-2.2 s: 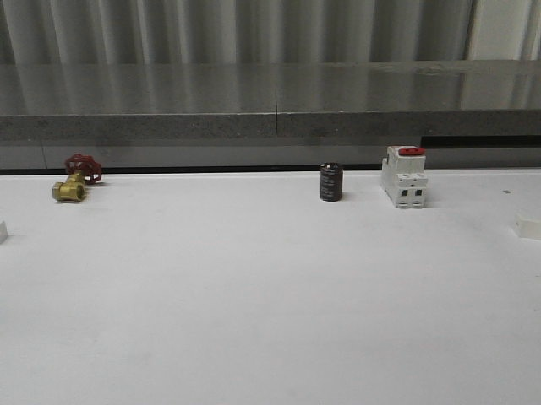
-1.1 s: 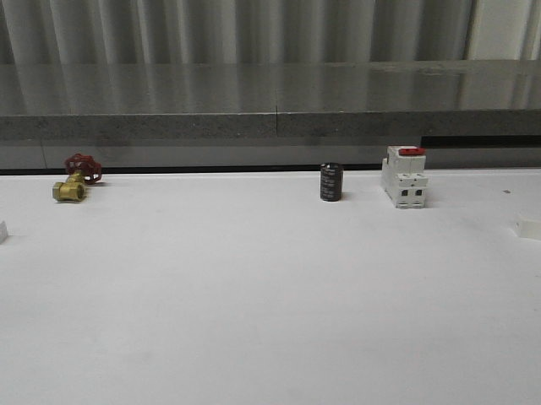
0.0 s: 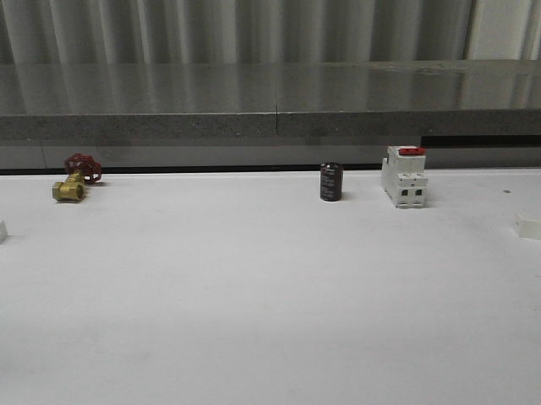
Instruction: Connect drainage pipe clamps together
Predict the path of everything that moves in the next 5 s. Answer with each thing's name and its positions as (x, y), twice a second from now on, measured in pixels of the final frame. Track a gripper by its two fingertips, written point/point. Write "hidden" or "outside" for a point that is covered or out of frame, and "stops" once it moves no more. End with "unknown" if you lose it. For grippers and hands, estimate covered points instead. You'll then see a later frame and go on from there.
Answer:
white half-ring pipe clamp: (3, 231) (3, 231) (3, 231) (3, 231) (8, 210) (111, 219) (161, 228) (163, 258) stops
robot's left gripper: outside outside outside outside outside (77, 232)/(93, 230) (130, 238)/(145, 236) (120, 240)/(154, 236) (117, 155)/(119, 154) outside outside

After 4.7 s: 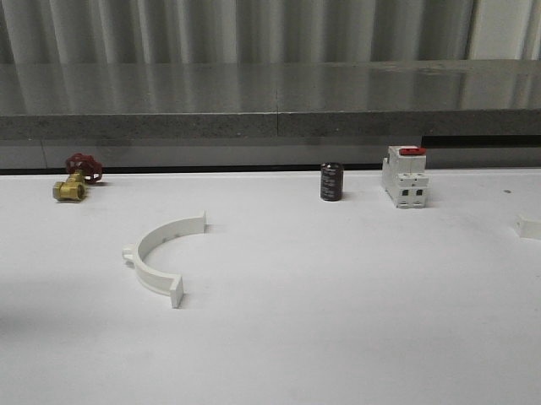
white half-ring pipe clamp: (530, 227) (530, 227) (530, 227) (530, 227) (530, 227) (530, 227) (530, 226) (532, 224) (476, 196) (407, 200) (330, 225)
robot's right gripper: outside outside outside outside outside outside outside outside outside (401, 202)/(423, 203) (307, 215)/(327, 218)

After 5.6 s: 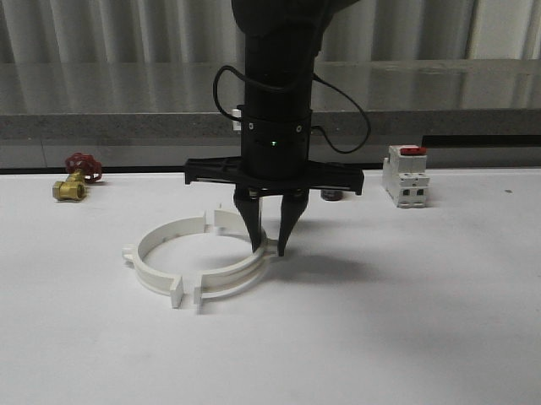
white half-ring pipe clamp: (237, 255) (223, 258) (219, 258) stops
robot's right gripper: (259, 249)/(278, 251) (245, 257)/(264, 260) (240, 238)/(273, 243) (269, 185)/(287, 182) (386, 145)/(386, 145) outside outside outside outside outside outside

